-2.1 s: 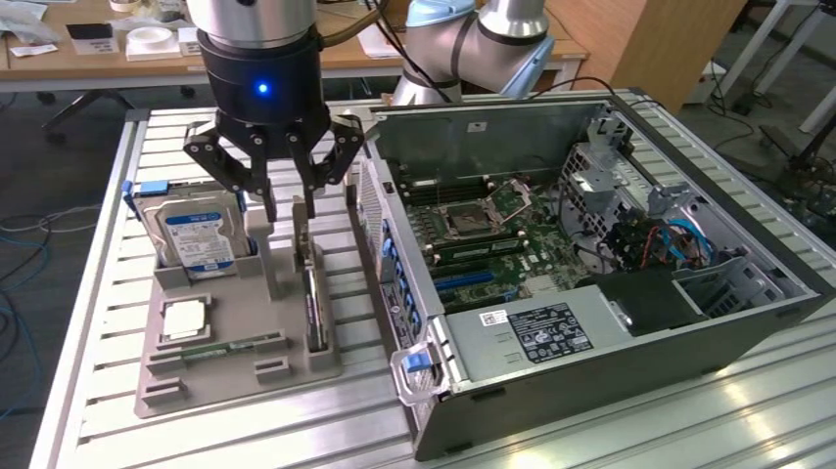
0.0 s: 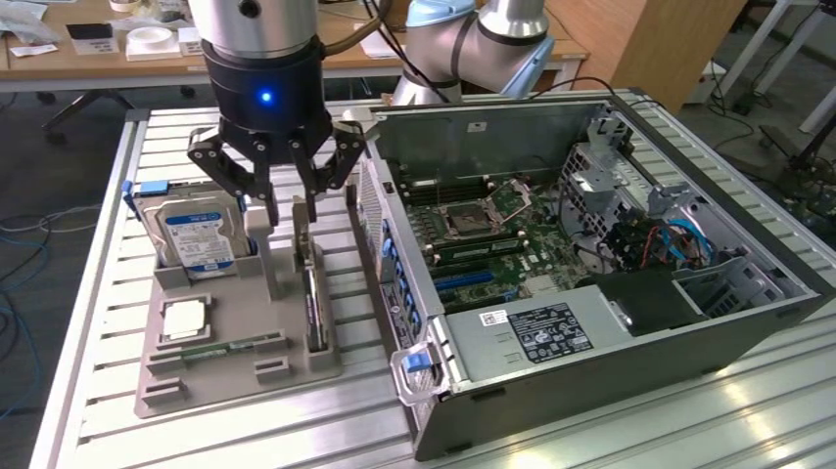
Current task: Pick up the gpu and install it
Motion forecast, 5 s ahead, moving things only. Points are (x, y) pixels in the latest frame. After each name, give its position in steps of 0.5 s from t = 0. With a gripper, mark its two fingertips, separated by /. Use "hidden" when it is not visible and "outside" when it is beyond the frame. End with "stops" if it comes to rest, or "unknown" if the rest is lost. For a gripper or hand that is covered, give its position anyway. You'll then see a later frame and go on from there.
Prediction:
gripper: (311, 216)/(277, 219) (311, 219)/(278, 222) (312, 220)/(278, 223) (312, 226)/(279, 229) (313, 230)/(280, 233) (313, 233)/(280, 236) (313, 233)/(280, 236) (313, 233)/(281, 237) (314, 238)/(282, 241) (314, 241)/(282, 245) (315, 246)/(283, 250)

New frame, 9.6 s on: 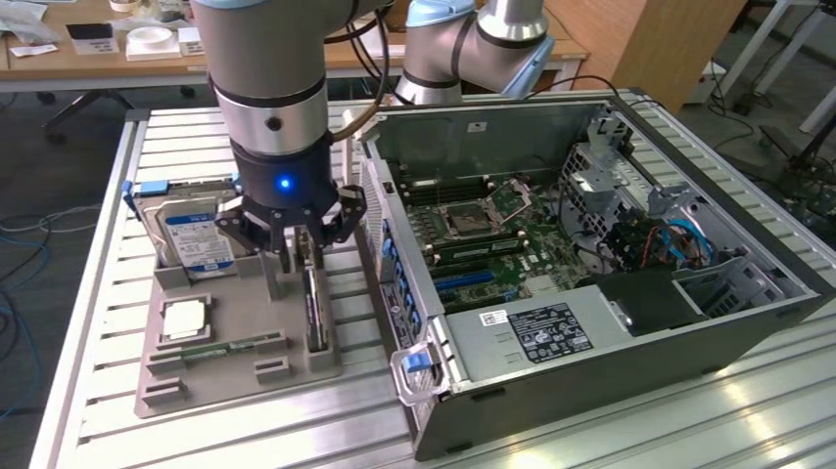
gripper: (319, 263)/(289, 266) (319, 264)/(289, 268) (319, 265)/(290, 269) (319, 265)/(290, 269) (320, 267)/(290, 270) (320, 270)/(291, 273) (320, 272)/(291, 276) (321, 275)/(291, 279) (321, 279)/(292, 283) stops

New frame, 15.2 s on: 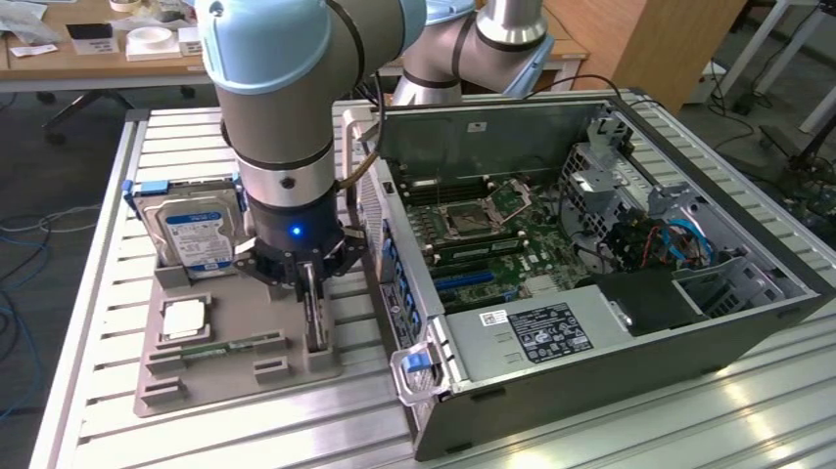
graphics card: (311, 283) (310, 279) (310, 278) (310, 277) (310, 275) (310, 273) (309, 272) (308, 268) (307, 262) (306, 255) (306, 251)
gripper: (319, 293)/(304, 295) (318, 289)/(303, 291) (318, 288)/(303, 290) (318, 287)/(303, 290) (317, 284)/(302, 286) (317, 283)/(302, 285) (317, 282)/(302, 285) (317, 280)/(302, 282) (316, 273)/(301, 275) (316, 266)/(299, 268) (315, 263)/(299, 265)

